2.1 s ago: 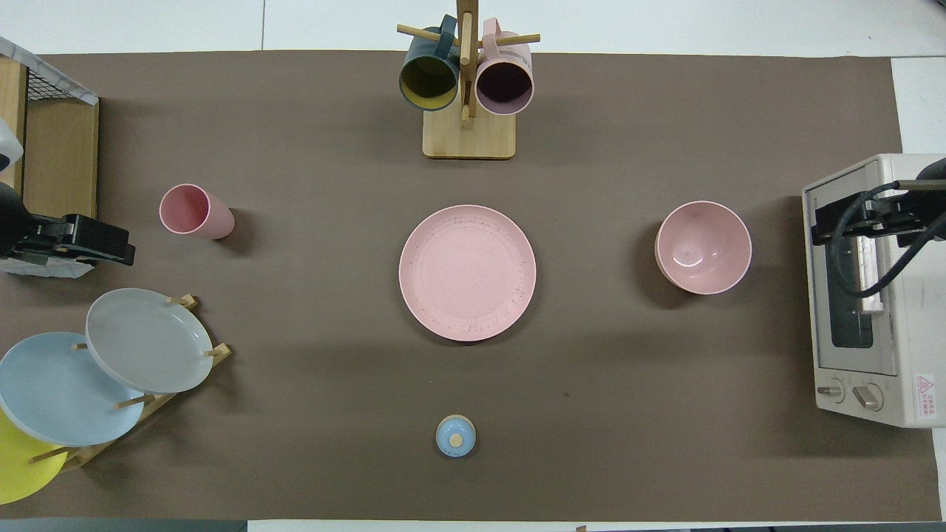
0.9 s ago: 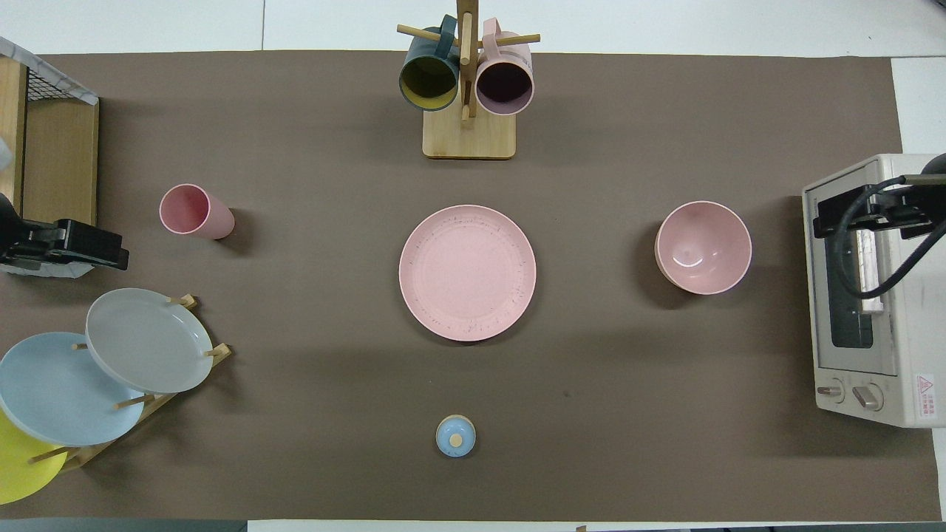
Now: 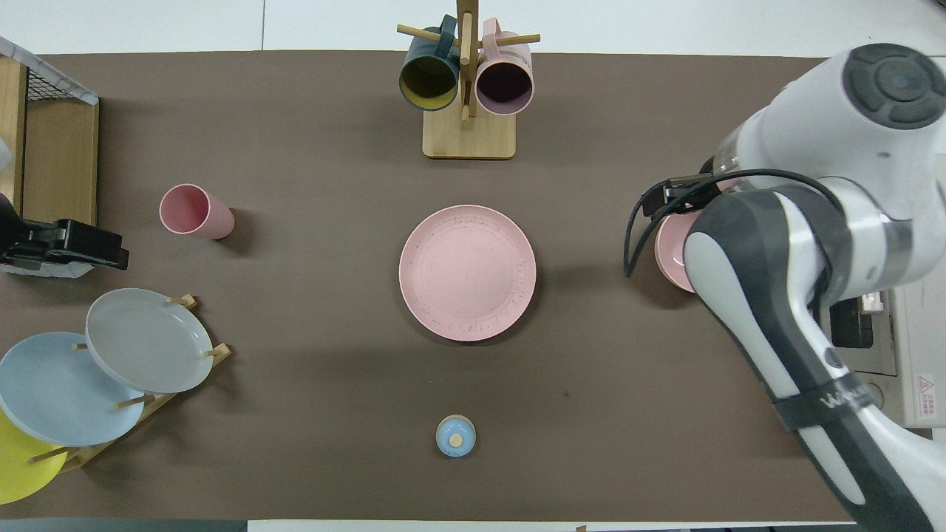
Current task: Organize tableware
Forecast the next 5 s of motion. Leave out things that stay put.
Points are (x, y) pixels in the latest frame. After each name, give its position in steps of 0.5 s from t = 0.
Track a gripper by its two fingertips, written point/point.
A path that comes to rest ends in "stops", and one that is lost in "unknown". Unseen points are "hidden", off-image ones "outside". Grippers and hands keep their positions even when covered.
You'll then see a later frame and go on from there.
pink bowl: (704, 247) (704, 247) (704, 247) (704, 247) hidden hidden (503, 247) (468, 264) (475, 264) stops
robot's left gripper: (118, 258)/(35, 259) (118, 258)/(35, 259) (118, 258)/(35, 259) (118, 258)/(35, 259) (118, 258)/(35, 259) (118, 258)/(35, 259) (118, 258)/(35, 259) (132, 244)/(54, 245) (228, 201)/(170, 204) (241, 203)/(185, 212) (241, 212)/(208, 218)
robot's right gripper: (714, 208)/(651, 213) (685, 230)/(630, 233) (681, 248)/(628, 251) (672, 255)/(640, 260) (655, 252)/(652, 253) (555, 231)/(553, 231) (427, 263)/(425, 263) (428, 270)/(425, 270) (434, 270)/(430, 271) (482, 243)/(437, 242) (711, 171)/(634, 171)

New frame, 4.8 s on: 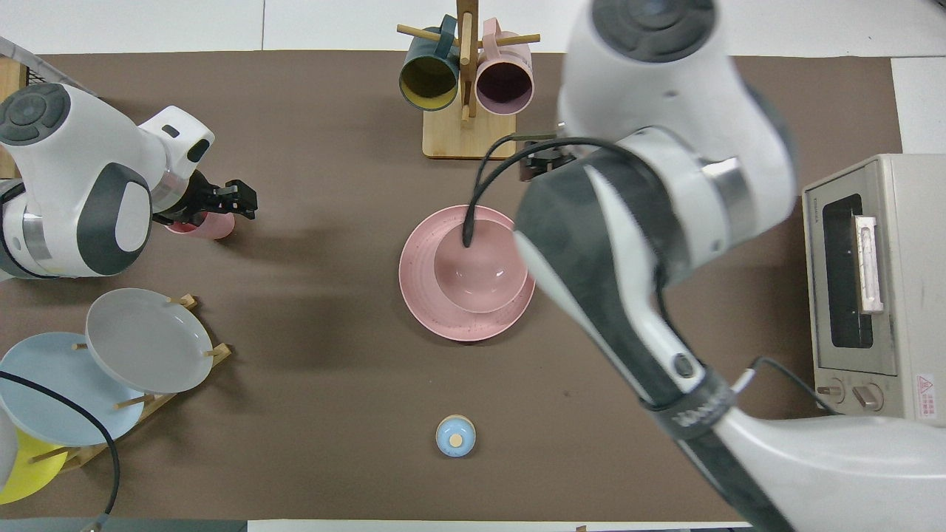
pink cup: (197, 211) (201, 220) (189, 204) (264, 209) (426, 242) hidden hidden hidden hidden hidden (482, 262)
robot's left gripper: (247, 210)/(198, 219) (221, 210)/(217, 210) (210, 191)/(207, 191) (368, 206)/(364, 207) (471, 233)/(468, 235) (487, 240)/(484, 241) (499, 245)/(496, 247) (499, 250)/(496, 252) (506, 245)/(484, 256) (493, 214)/(439, 244) (372, 178)/(307, 206)
robot's right gripper: (611, 183)/(541, 183) (827, 182)/(744, 180) (874, 224)/(791, 222) (926, 218)/(845, 225) (924, 231)/(843, 238) (920, 226)/(840, 233) (923, 227)/(842, 233) (936, 229)/(855, 233) stops

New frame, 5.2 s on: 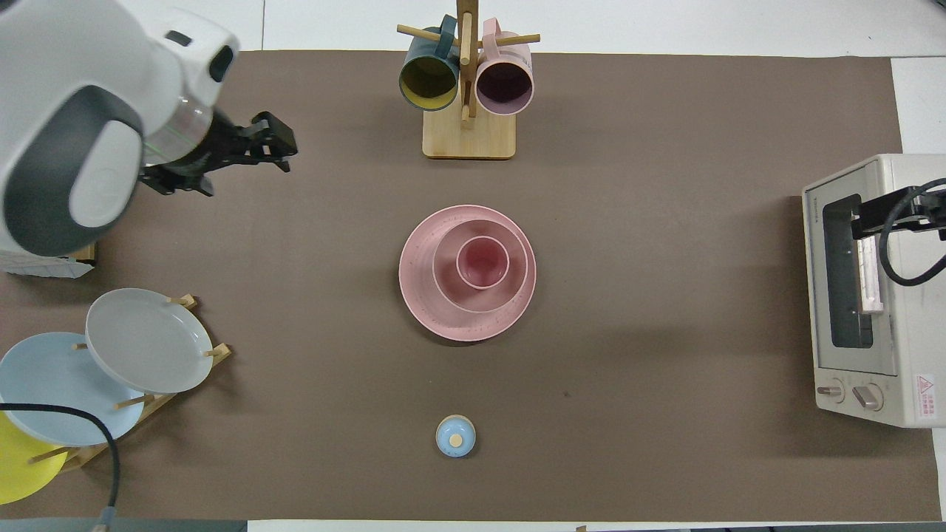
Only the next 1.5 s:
robot's left gripper: (282, 163)/(213, 186) (141, 187)/(66, 197) (129, 257)/(50, 267) (111, 258)/(27, 268)

